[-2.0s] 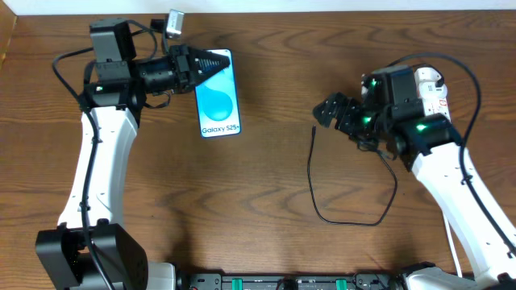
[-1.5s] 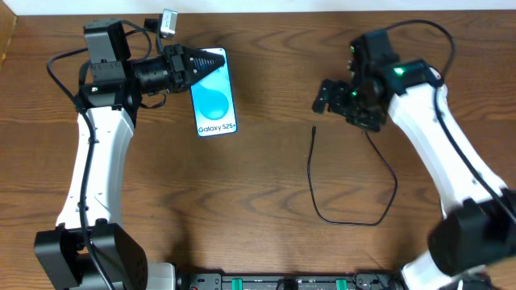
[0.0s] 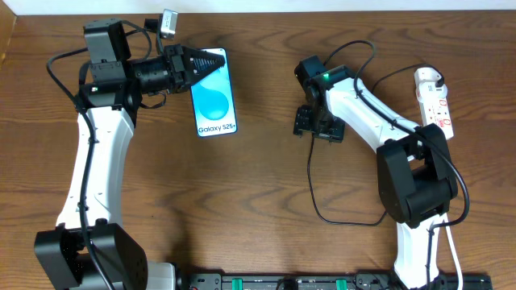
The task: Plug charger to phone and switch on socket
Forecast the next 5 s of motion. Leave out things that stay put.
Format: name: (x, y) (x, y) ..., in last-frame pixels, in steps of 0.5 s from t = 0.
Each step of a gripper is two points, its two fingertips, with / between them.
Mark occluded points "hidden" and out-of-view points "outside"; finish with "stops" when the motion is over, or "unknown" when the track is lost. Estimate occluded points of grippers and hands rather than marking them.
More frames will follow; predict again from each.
blue Galaxy S25+ phone: (212, 92) (212, 92) (212, 92) (212, 92) (212, 91) (210, 77) (193, 54) (183, 41) (175, 33) stops
black charger cable: (377, 150) (377, 150) (377, 150) (377, 150) (373, 150) (364, 148) (356, 146) (345, 142) (338, 139) (333, 138) (328, 138)
robot's left gripper: (222, 61)/(223, 60) (222, 61)/(223, 60) (222, 61)/(223, 60) (222, 61)/(223, 60) (222, 61)/(223, 60) (220, 44)/(220, 44) (193, 18)/(193, 18) (177, 3)/(177, 3) outside stops
robot's right gripper: (301, 133)/(328, 139) (304, 140)/(325, 144) (304, 136)/(320, 139) (310, 137)/(317, 138) (300, 140)/(300, 140) (249, 127)/(249, 127) (231, 120)/(231, 120) (216, 101)/(216, 101) (218, 98)/(218, 98) (216, 96)/(216, 96) (206, 97)/(206, 97)

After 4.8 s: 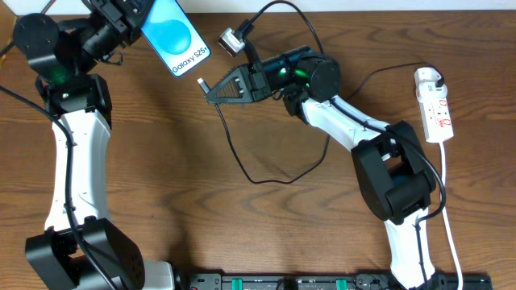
blue Galaxy S25+ phone: (171, 30) (171, 32) (172, 35) (174, 37) (175, 39) (175, 38) (176, 37) (179, 38) (180, 35) (171, 32) (168, 31)
robot's left gripper: outside outside outside outside outside (170, 0)/outside outside outside outside outside outside
robot's right gripper: (208, 98)/(208, 98) (205, 96)/(205, 96) (206, 95)/(206, 95) (209, 92)/(209, 92) (209, 93)/(209, 93) (210, 93)/(210, 93) (210, 91)/(210, 91) (208, 82)/(208, 82) stops

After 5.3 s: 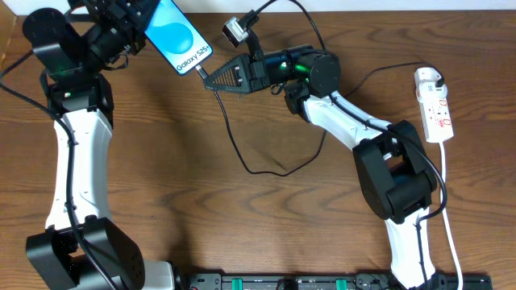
blue Galaxy S25+ phone: (173, 31) (173, 32) (173, 34) (173, 34) (174, 34) (173, 33) (180, 36) (166, 35) (161, 34) (168, 34) (167, 34)
robot's right gripper: (207, 83)/(207, 83) (207, 84)/(207, 84) (208, 85)/(208, 85) (207, 84)/(207, 84) (206, 82)/(206, 82) (204, 80)/(204, 80) (196, 70)/(196, 70) (196, 72)/(196, 72) (198, 79)/(198, 79) stops

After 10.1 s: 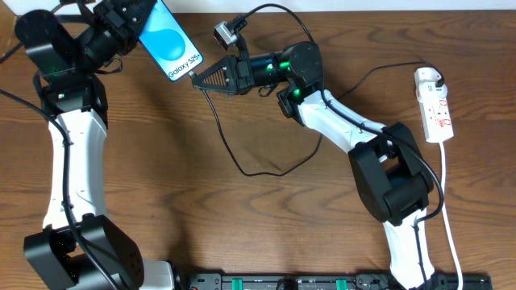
blue Galaxy S25+ phone: (167, 37) (166, 35) (169, 39) (167, 44) (156, 49) (143, 49) (149, 55) (197, 80) (197, 81) (198, 81) (194, 77)
black charger cable: (322, 136) (321, 136) (317, 136) (316, 135) (320, 136) (327, 139) (357, 147) (369, 147) (368, 147) stops
robot's left gripper: outside outside outside (149, 7)/(149, 6) (150, 10)/(150, 10) (129, 12)/(129, 11) (141, 19)/(140, 18) (196, 47)/(196, 47) stops
robot's right gripper: (195, 81)/(195, 81) (193, 80)/(193, 80) (191, 78)/(191, 78) (194, 79)/(194, 79) (198, 82)/(198, 82) (215, 101)/(215, 101) (292, 136)/(292, 136) (311, 132)/(339, 144) (285, 133)/(318, 148) (284, 135)/(311, 147) (297, 140)/(297, 140)

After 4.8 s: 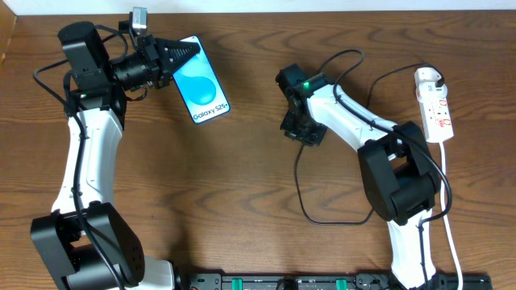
blue Galaxy S25+ phone: (198, 81) (190, 72) (183, 62) (176, 57) (173, 56) (172, 56) (171, 53) (170, 50) (171, 51) (172, 47) (172, 45)
black charger cable: (367, 147) (362, 145) (358, 144) (353, 145) (348, 144) (345, 142) (342, 141) (341, 141) (340, 140) stops
robot's left gripper: (198, 49)/(198, 48) (197, 47)/(197, 46) (171, 24)/(171, 23) (166, 21)/(166, 21) (164, 22)/(164, 21) (159, 22)/(160, 22) (158, 20)/(158, 20) (156, 16)/(157, 15) (160, 18)/(160, 17) (158, 6)/(158, 5) (159, 7)/(159, 6)
robot's right gripper: (294, 137)/(303, 141) (283, 133)/(283, 133) (238, 106)/(238, 106) (226, 112)/(226, 112) (218, 113)/(218, 113) (215, 105)/(215, 105) (213, 103)/(213, 103) stops

